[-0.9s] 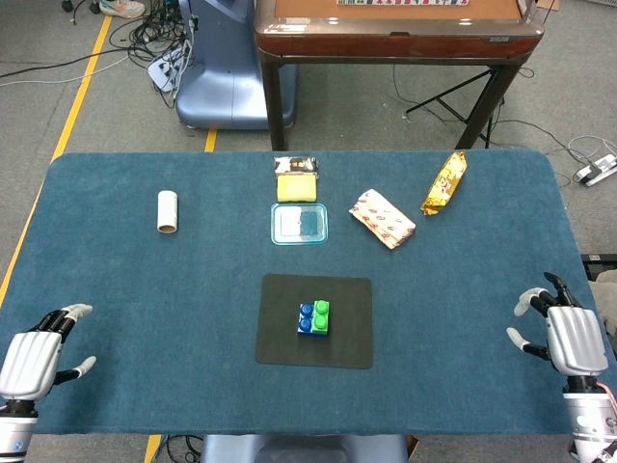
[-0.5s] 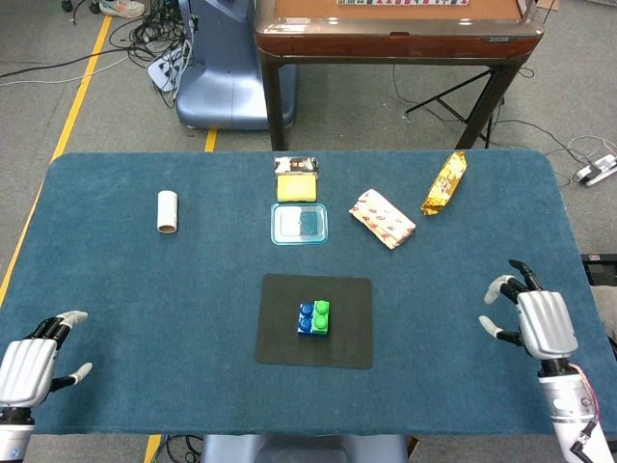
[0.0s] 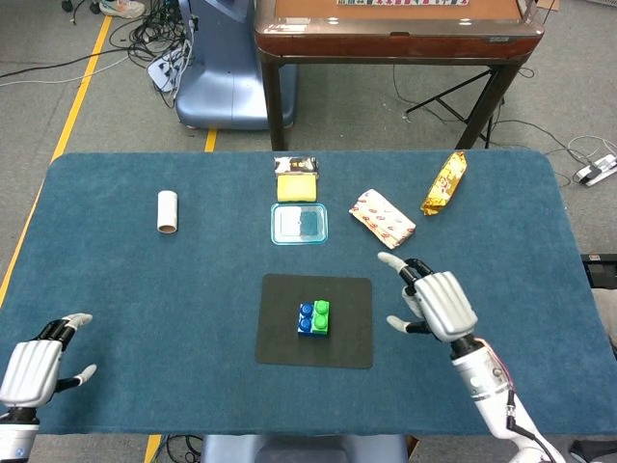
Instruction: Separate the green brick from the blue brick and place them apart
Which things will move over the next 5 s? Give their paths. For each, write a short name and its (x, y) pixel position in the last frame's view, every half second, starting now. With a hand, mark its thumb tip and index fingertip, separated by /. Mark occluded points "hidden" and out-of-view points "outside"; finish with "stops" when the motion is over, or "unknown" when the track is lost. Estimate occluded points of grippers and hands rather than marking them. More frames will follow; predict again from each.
green brick: (321, 316) (321, 316) (321, 316) (321, 316) (321, 316) (321, 316) (321, 318) (322, 317) (327, 306) (336, 278) (324, 261)
blue brick: (312, 320) (312, 320) (312, 320) (312, 320) (312, 320) (312, 320) (312, 321) (313, 320) (317, 308) (322, 278) (305, 261)
left robot hand: (94, 367)/(91, 317) (95, 369)/(92, 320) (98, 373)/(95, 324) (100, 374)/(98, 325) (102, 375)/(100, 326) (102, 375)/(100, 327) (103, 377)/(102, 328) (106, 377)/(104, 329) (120, 369)/(118, 320) (162, 346)/(161, 294) (220, 320)/(219, 261)
right robot hand: (389, 318)/(379, 256) (355, 336)/(337, 274) (341, 337)/(324, 277) (339, 336)/(324, 277) (334, 336)/(321, 281) (327, 336)/(317, 293) (324, 337)/(316, 299) (322, 336)/(316, 299) (326, 325)/(323, 287) (334, 300)/(332, 258) (323, 286)/(320, 237)

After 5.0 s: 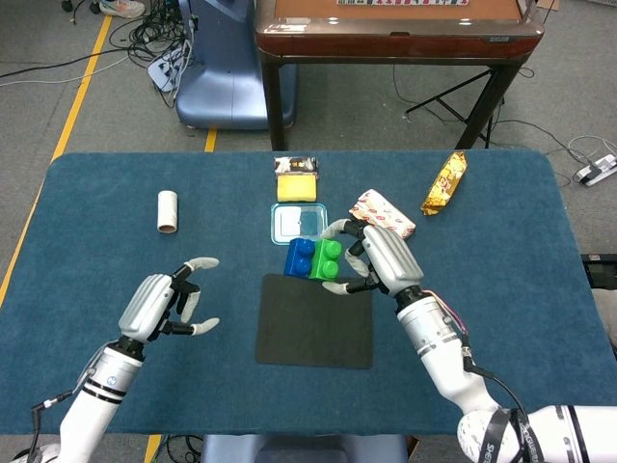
green brick: (326, 260) (304, 274) (294, 284) (289, 289) (286, 290) (286, 290) (300, 294) (328, 301) (331, 291) (321, 241) (314, 232)
blue brick: (307, 259) (282, 276) (275, 287) (270, 294) (271, 300) (273, 306) (273, 318) (277, 322) (279, 320) hidden hidden
left robot hand: (218, 320)/(217, 261) (244, 313)/(243, 252) (263, 320)/(267, 258) (268, 320)/(272, 265) (270, 324)/(270, 274) (272, 329)/(270, 283) (270, 340)/(273, 297) (274, 342)/(279, 302) (276, 337)/(278, 295) (258, 330)/(258, 275) (179, 329)/(175, 270)
right robot hand: (324, 285)/(322, 236) (305, 299)/(297, 251) (296, 308)/(286, 260) (291, 312)/(280, 265) (289, 313)/(279, 267) (290, 313)/(280, 266) (305, 316)/(294, 271) (332, 320)/(322, 280) (337, 323)/(327, 278) (347, 314)/(339, 248) (404, 305)/(397, 247)

